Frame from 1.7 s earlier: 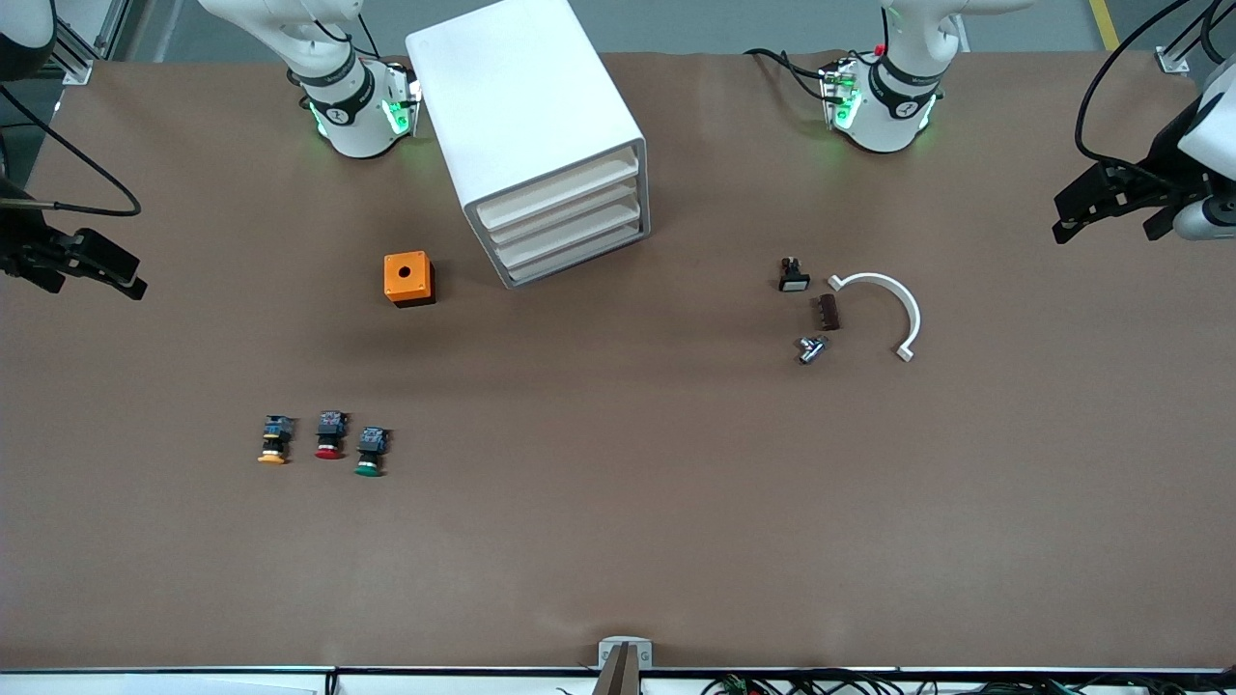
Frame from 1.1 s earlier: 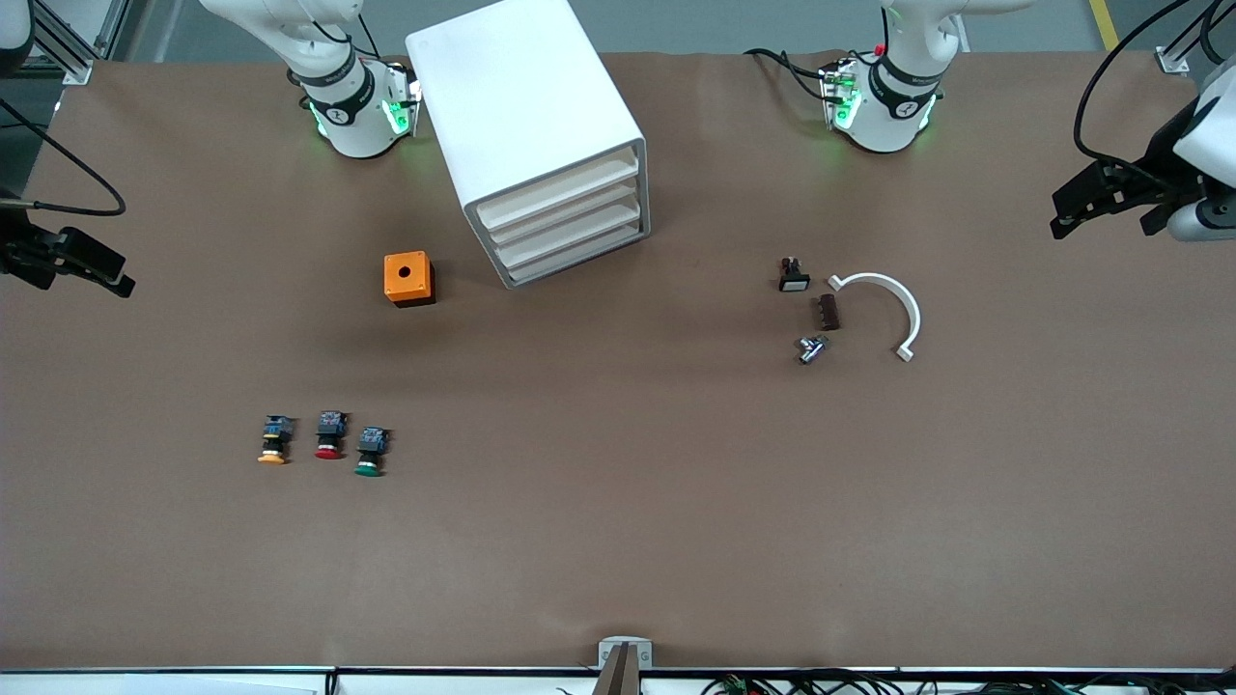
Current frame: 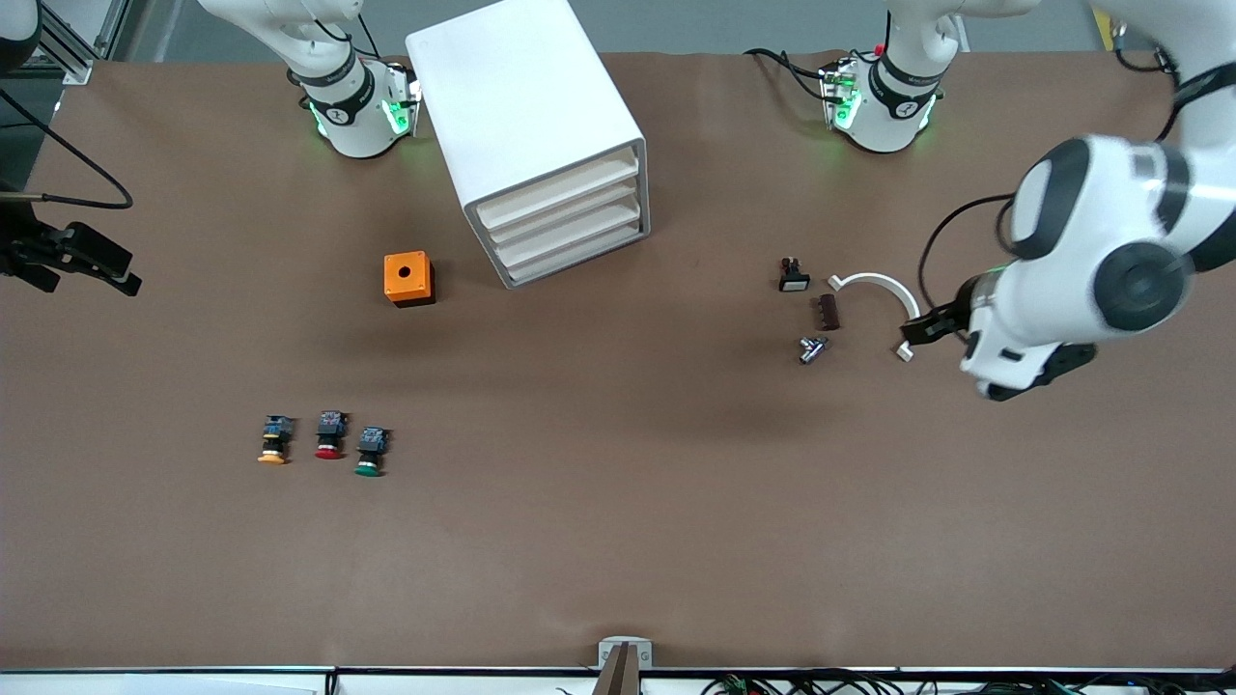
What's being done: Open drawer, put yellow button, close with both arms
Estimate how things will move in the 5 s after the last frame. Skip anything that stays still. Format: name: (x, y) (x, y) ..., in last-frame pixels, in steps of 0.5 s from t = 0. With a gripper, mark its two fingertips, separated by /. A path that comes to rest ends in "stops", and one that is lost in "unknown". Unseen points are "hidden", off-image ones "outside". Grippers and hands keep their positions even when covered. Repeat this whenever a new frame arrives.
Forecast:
white drawer: (529, 120) (529, 120) (529, 120) (529, 120) (529, 120) (532, 128) (548, 166) (563, 204) (570, 220) stops
robot's left gripper: (911, 327)/(970, 298) (829, 329)/(874, 289) (700, 290)/(716, 238) (624, 266)/(621, 220) (584, 211)/(577, 182) (571, 196)/(568, 185) (584, 223)/(583, 217) (605, 282)/(603, 276) (626, 330)/(618, 296) (733, 379)/(725, 327) (847, 391)/(848, 331)
robot's right gripper: (58, 285)/(134, 289) (58, 286)/(134, 289) (61, 286)/(136, 289) (61, 286)/(137, 289) (62, 299)/(137, 303) (145, 365)/(209, 364) (215, 395)/(266, 397) (251, 415)/(298, 419) (261, 415)/(298, 416) (262, 426)/(279, 427) (250, 432)/(267, 432)

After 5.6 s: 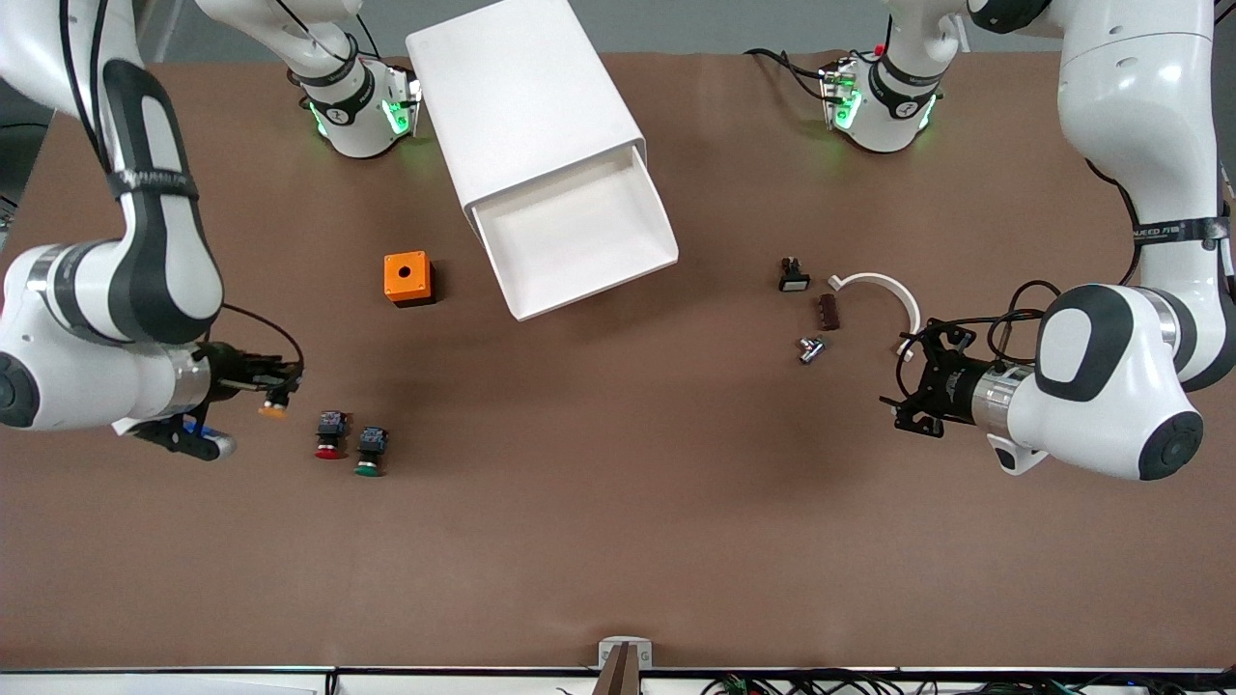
yellow push button: (276, 394) (353, 317) (429, 282) (507, 272) (584, 263) (585, 265) (585, 268) (585, 268) (585, 268) (581, 255) hidden
white drawer: (570, 220) (570, 220) (570, 220) (570, 220) (570, 220) (570, 220) (570, 220) (570, 220) (570, 220) (564, 207) (552, 176)
robot's left gripper: (885, 397)/(903, 338) (888, 393)/(919, 340) (899, 387)/(940, 342) (877, 380)/(923, 340) (845, 371)/(893, 335) (791, 358)/(843, 328) (744, 350)/(798, 326) (687, 333)/(744, 317) (640, 318)/(696, 300) (598, 303)/(653, 289) (559, 255)/(612, 239)
robot's right gripper: (278, 363)/(297, 368) (358, 282)/(376, 296) (464, 231)/(478, 250) (568, 238)/(576, 257) (606, 244)/(612, 262) (592, 248)/(603, 285) (458, 278)/(484, 331) (299, 299)/(346, 334) (181, 304)/(245, 318) (124, 270)/(194, 276) (99, 269)/(172, 274)

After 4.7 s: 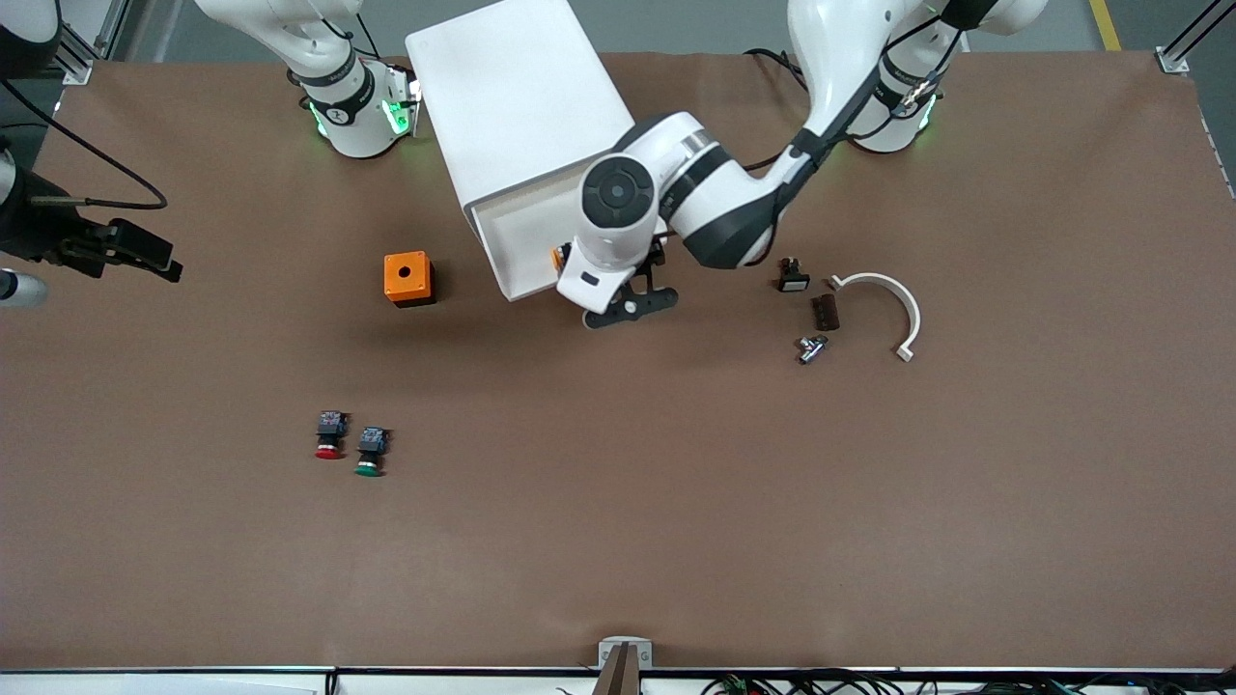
yellow push button: (579, 249) hidden hidden (550, 183) stops
white drawer: (562, 201) (544, 157) (529, 120) stops
robot's left gripper: (582, 286)/(636, 270) (549, 238)/(601, 222) (541, 220)/(592, 204) (598, 299)/(648, 274) (736, 398)/(783, 359) (857, 412)/(908, 372) (922, 396)/(981, 360) (1005, 331)/(1084, 308) (1047, 238)/(1139, 232) (1039, 224)/(1127, 218) (1022, 222)/(1106, 218)
robot's right gripper: (106, 270)/(177, 274) (94, 266)/(166, 271) (83, 260)/(155, 266) (65, 261)/(138, 267) (65, 268)/(140, 273) (57, 273)/(133, 275) (58, 273)/(135, 274) (64, 270)/(140, 271) (61, 269)/(137, 270) (50, 268)/(128, 269) (40, 274)/(119, 275)

